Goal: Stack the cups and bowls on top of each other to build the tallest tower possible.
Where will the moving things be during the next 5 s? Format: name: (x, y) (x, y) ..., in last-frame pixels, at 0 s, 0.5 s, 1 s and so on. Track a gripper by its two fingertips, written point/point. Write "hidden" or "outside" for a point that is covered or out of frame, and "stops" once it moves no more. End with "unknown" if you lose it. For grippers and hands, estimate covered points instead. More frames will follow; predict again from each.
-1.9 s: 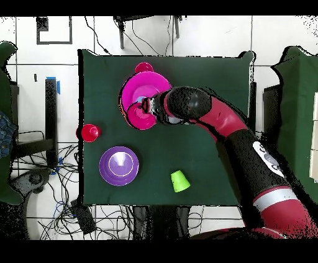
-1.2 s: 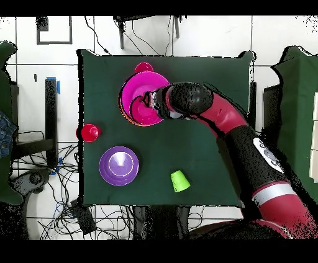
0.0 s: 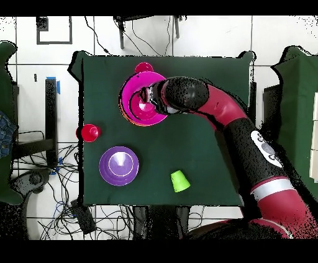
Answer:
small red bowl: (145, 105) (141, 102) (142, 105) (139, 103) (139, 104) (142, 101) (147, 96) (165, 99) stops
gripper: (141, 94)/(151, 94) (139, 94)/(149, 93) (138, 94)/(147, 93) (135, 93)/(145, 92) (134, 93)/(144, 91) (137, 89)/(147, 88) (150, 82)/(159, 80) (156, 80)/(166, 79) (155, 79)/(165, 78) (154, 80)/(164, 78) (157, 88)/(167, 87)

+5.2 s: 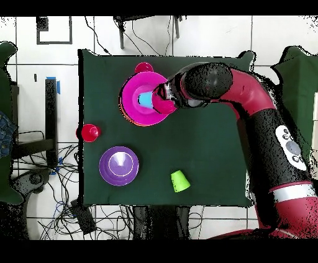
gripper: (160, 93)/(170, 91) (167, 94)/(174, 93) (173, 94)/(173, 94) (174, 92)/(174, 92) (174, 85)/(174, 85) (169, 88)/(169, 88) (160, 95)/(160, 95) (158, 99)/(158, 99) (162, 104)/(162, 104) (161, 104)/(161, 104) (158, 107)/(158, 107)

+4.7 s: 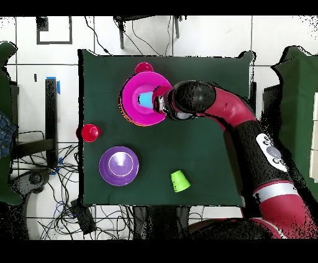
small red bowl: (166, 100) (163, 103) (157, 106) (154, 111) (154, 110) (155, 106) (157, 106) stops
light blue cup: (148, 100) (145, 101) (141, 102) (138, 101) stops
gripper: (160, 105)/(160, 105) (157, 107)/(157, 107) (150, 106)/(150, 106) (146, 108)/(146, 108) (146, 105)/(146, 105) (149, 99)/(149, 99) (147, 97)/(147, 97) (142, 92)/(142, 92) (148, 98)/(148, 98) (152, 96)/(152, 96) (157, 91)/(157, 91)

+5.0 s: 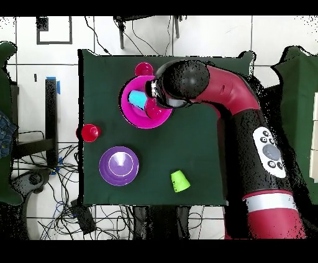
gripper: (157, 91)/(157, 91) (166, 94)/(166, 94) (166, 96)/(166, 96) (164, 91)/(164, 91) (157, 88)/(157, 88) (151, 90)/(151, 90) (149, 91)/(149, 91) (153, 91)/(153, 91) (165, 87)/(165, 87) (171, 83)/(171, 83) (168, 84)/(168, 84)

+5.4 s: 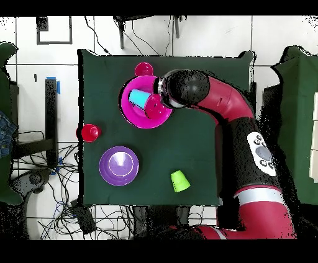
gripper: (164, 87)/(164, 87) (158, 93)/(158, 93) (153, 95)/(153, 95) (155, 98)/(155, 98) (160, 103)/(160, 103) (160, 107)/(160, 107) (159, 110)/(159, 110) (158, 106)/(158, 106) (152, 106)/(152, 106) (150, 106)/(150, 106) (148, 105)/(148, 105)

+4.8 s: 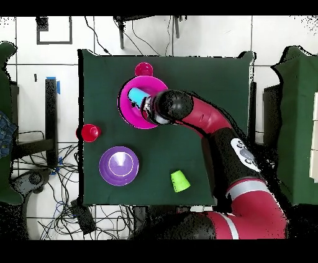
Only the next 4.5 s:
small red bowl: (154, 108) (155, 104) (155, 92) (151, 82) (148, 80) (153, 87) (157, 92) stops
gripper: (149, 107)/(149, 107) (149, 98)/(149, 98) (149, 85)/(149, 85) (143, 80)/(143, 80) (138, 77)/(138, 77) (137, 82)/(137, 82) (135, 86)/(135, 86) (138, 90)/(138, 90) (149, 98)/(149, 98) (160, 99)/(160, 99)

